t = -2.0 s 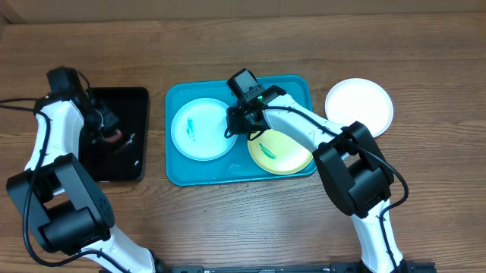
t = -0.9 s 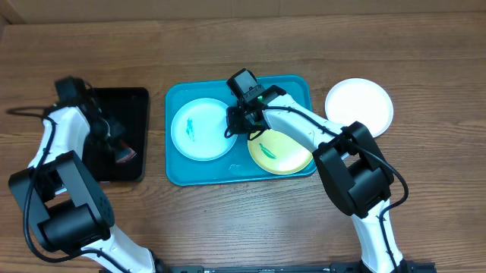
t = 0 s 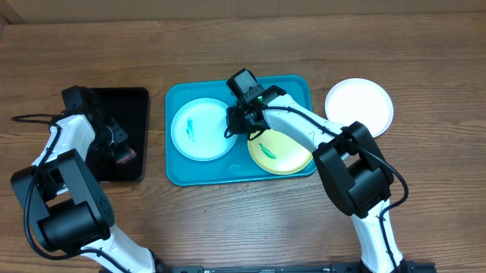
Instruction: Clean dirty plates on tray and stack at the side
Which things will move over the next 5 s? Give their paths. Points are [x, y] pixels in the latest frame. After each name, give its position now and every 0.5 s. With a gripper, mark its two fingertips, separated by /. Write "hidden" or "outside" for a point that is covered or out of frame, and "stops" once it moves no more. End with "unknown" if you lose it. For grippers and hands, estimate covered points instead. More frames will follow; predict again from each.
pink and dark green sponge: [123, 152] [121, 154] [116, 143] [127, 135] [175, 105] [211, 129] [212, 130] [212, 130] [211, 129] [208, 131] [196, 133]
robot's left gripper: [109, 148]/[119, 140] [114, 147]/[114, 147] [114, 140]/[114, 140] [110, 112]/[110, 111] [188, 101]/[188, 101] [204, 118]/[204, 118] [203, 124]/[214, 119] [195, 122]/[208, 115] [205, 121]/[215, 116] [201, 124]/[201, 124] [183, 128]/[183, 128]

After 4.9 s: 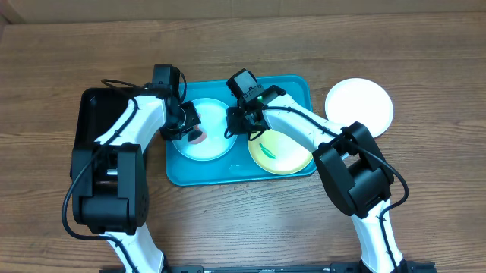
pink and dark green sponge: [195, 133] [201, 133] [207, 133] [202, 129] [204, 127] [204, 129] [196, 137] [184, 135] [203, 132] [194, 134] [160, 123]
robot's left gripper: [188, 127]/[188, 127] [191, 109]/[191, 108] [198, 128]/[202, 127] [192, 112]/[198, 109] [193, 122]/[197, 120] [199, 124]/[202, 122] [188, 132]/[189, 131] [174, 132]/[174, 132] [203, 118]/[203, 118] [185, 138]/[186, 138] [167, 107]/[167, 107]

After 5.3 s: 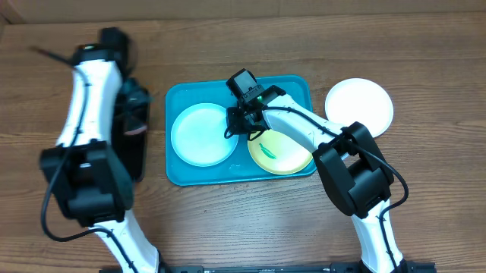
pink and dark green sponge: [134, 122] [128, 131] [121, 139] stops
light blue plate: [204, 135] [205, 134] [206, 134] [216, 123] [227, 110] [230, 98] [229, 97] [245, 95] [321, 84] [365, 96] [360, 106]
robot's left gripper: [127, 115]/[127, 115] [114, 133]/[114, 133] [104, 130]/[114, 122] [92, 110]/[120, 84] stops
robot's right gripper: [238, 127]/[240, 127] [238, 127]/[240, 127] [239, 127]/[239, 127] [247, 113]/[247, 113] [252, 92]/[252, 92] [249, 81]/[249, 81] [249, 80]/[249, 80] [256, 86]/[256, 86] [373, 80]/[373, 80] [404, 110]/[404, 110] [380, 111]/[406, 124]

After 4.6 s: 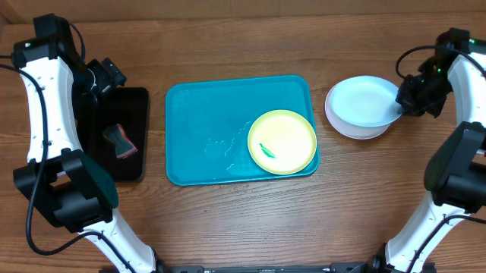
yellow plate: [282, 142] [282, 142] [282, 142] [282, 142] [279, 143] [268, 144] [260, 143] [249, 132] [236, 133] [224, 137] [212, 140]
robot's left gripper: [92, 109]/[121, 84] [92, 109]/[121, 84] [92, 109]/[121, 84] [92, 109]/[121, 84] [92, 109]/[121, 84] [92, 109]/[121, 84] [92, 109]/[121, 84] [92, 109]/[121, 84] [92, 109]/[121, 84] [90, 123]/[119, 98] [92, 150]/[117, 124]
robot's right gripper: [400, 113]/[400, 114] [370, 111]/[395, 121] [299, 112]/[322, 106] [293, 130]/[311, 117] [295, 129]/[305, 122] [290, 129]/[296, 126] [288, 127]/[289, 127] [276, 129]/[281, 128] [267, 130]/[267, 130] [245, 135]/[245, 135] [246, 133]/[246, 133]

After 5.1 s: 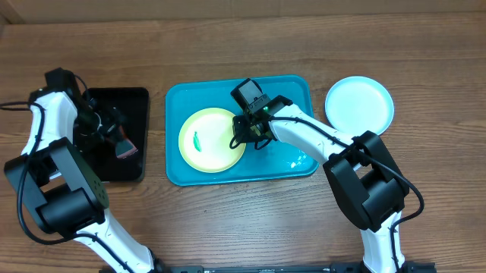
pink and dark green sponge: [120, 141] [120, 141] [121, 143] [123, 146] [124, 150] [123, 149] [120, 142] [107, 120] [118, 121] [151, 108] [201, 119]
robot's left gripper: [97, 150]/[122, 124] [104, 138]/[123, 119] [104, 140]/[120, 126] [103, 148]/[128, 126] [119, 151]/[126, 144] [111, 153]/[136, 130] [120, 143]/[121, 143] [103, 115]/[103, 115] [113, 137]/[113, 137] [143, 103]/[144, 103] [208, 122]/[209, 122]

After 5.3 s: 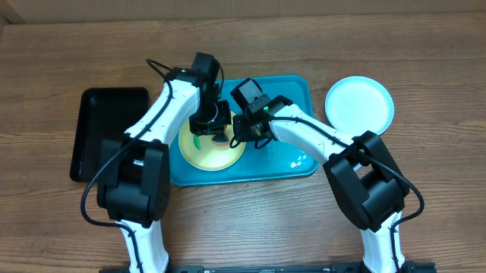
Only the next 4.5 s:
pink and dark green sponge: [220, 136] [219, 137] [218, 137] [217, 141] [198, 145] [205, 136] [212, 137] [206, 133] [209, 119] [207, 135]
robot's left gripper: [220, 131]/[220, 131] [211, 131]/[222, 128] [214, 131]/[218, 130] [214, 137]/[215, 137] [196, 142]/[196, 142] [196, 133]/[196, 133] [217, 136]/[217, 136] [179, 140]/[180, 140] [206, 115]/[206, 115] [211, 136]/[211, 136]

